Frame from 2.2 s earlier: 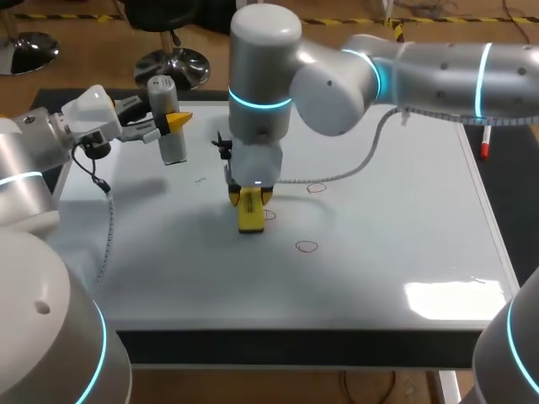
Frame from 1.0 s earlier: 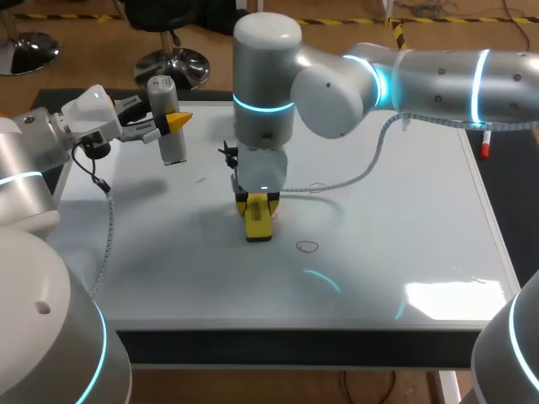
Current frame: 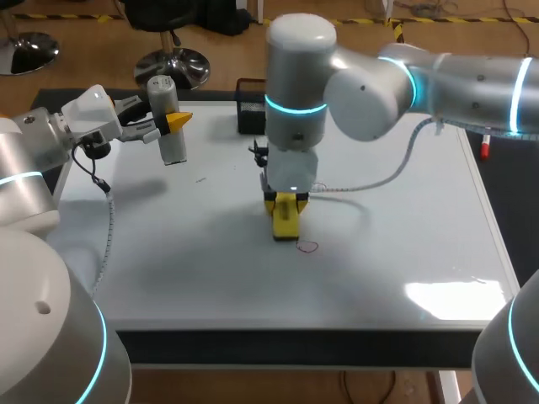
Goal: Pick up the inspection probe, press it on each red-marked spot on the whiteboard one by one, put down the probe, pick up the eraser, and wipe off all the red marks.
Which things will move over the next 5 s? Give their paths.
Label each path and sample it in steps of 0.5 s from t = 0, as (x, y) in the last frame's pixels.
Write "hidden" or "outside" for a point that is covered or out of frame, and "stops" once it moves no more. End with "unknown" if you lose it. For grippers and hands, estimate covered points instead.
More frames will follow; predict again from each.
yellow whiteboard eraser: (286, 216) (291, 190) (323, 154) (363, 129) (389, 117) (407, 110) (415, 110) stops
gray inspection probe: (168, 120) (168, 120) (168, 120) (168, 120) (168, 120) (168, 120) (168, 120) (168, 120) (168, 120) (190, 129) (228, 136)
robot's left gripper: (176, 103) (176, 103) (176, 103) (176, 103) (176, 103) (176, 103) (176, 103) (176, 103) (176, 103) (196, 111) (238, 119)
robot's right gripper: (285, 208) (291, 179) (323, 147) (369, 123) (395, 112) (410, 106) (420, 107) stops

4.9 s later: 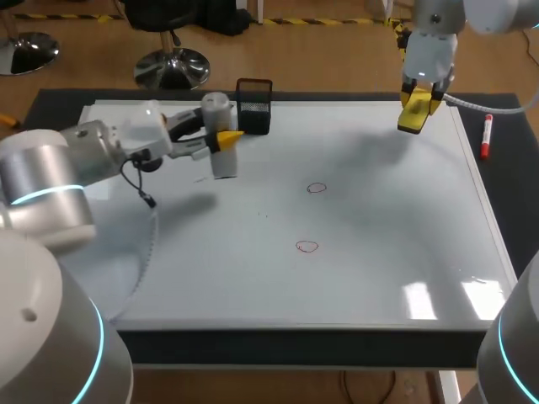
gray inspection probe: (220, 136) (260, 136) (282, 141) (304, 145) (322, 149) (320, 152) (320, 152) (320, 152) (317, 149) (299, 130) (271, 116)
robot's left gripper: (229, 119) (271, 120) (310, 125) (331, 129) (334, 134) (333, 137) (333, 139) (333, 139) (332, 137) (323, 110) (280, 99)

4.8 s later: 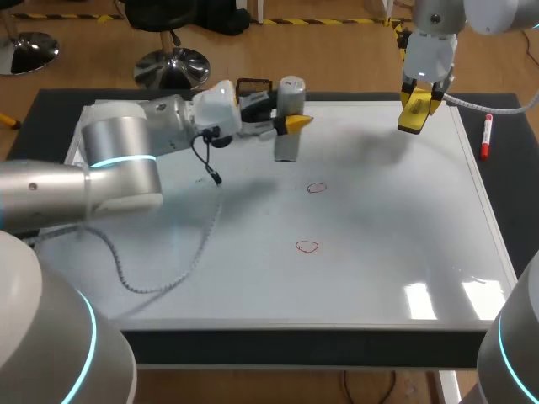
yellow whiteboard eraser: (415, 110) (415, 110) (415, 110) (415, 110) (415, 110) (409, 115) (386, 128) (354, 146) (328, 164) (312, 178) (306, 180)
gray inspection probe: (289, 120) (244, 112) (224, 110) (218, 109) stops
robot's left gripper: (301, 103) (255, 95) (230, 92) (226, 90) stops
robot's right gripper: (420, 107) (420, 107) (420, 107) (420, 107) (420, 107) (415, 109) (387, 123) (357, 138) (324, 159) (312, 171) (304, 172)

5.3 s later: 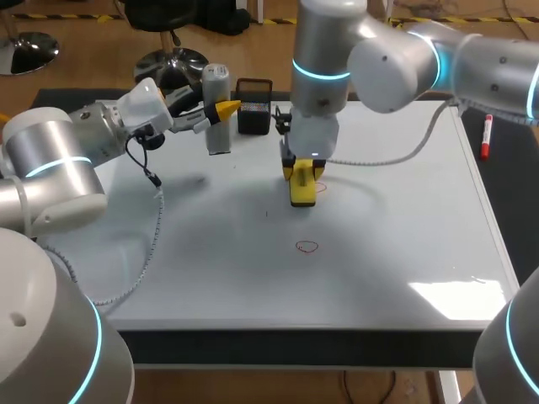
yellow whiteboard eraser: (302, 183) (302, 187) (309, 188) (317, 188) (327, 188) (336, 184) (346, 168) (362, 146) (381, 133) (400, 120) (408, 115)
robot's right gripper: (302, 177) (302, 181) (303, 184) (312, 184) (327, 183) (337, 182) (343, 162) (364, 136) (389, 117) (407, 111) (410, 110)

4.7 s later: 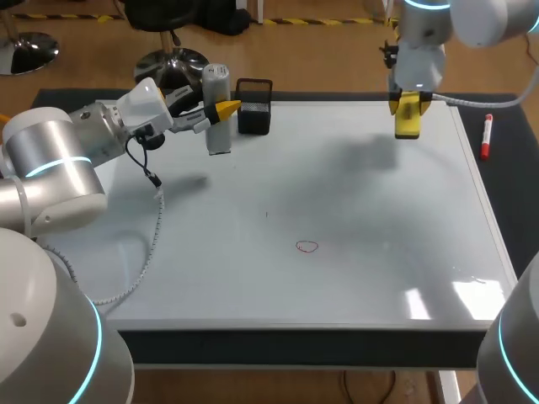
gray inspection probe: (217, 109) (217, 109) (217, 109) (238, 125) (266, 146) (296, 172) (307, 194) (310, 206) (312, 209) stops
robot's left gripper: (226, 90) (226, 90) (226, 90) (238, 100) (278, 128) (311, 155) (320, 178) (323, 188) (324, 192) (326, 195) (325, 196)

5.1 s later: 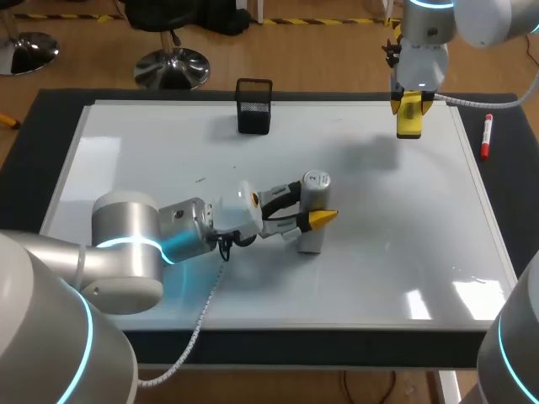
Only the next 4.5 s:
gray inspection probe: (313, 212) (314, 213) (313, 210) (299, 188) (275, 162) (242, 140) (213, 124) (202, 117) (198, 115) (197, 115)
robot's left gripper: (325, 197) (326, 198) (325, 195) (315, 174) (285, 143) (248, 119) (218, 102) (204, 95) stops

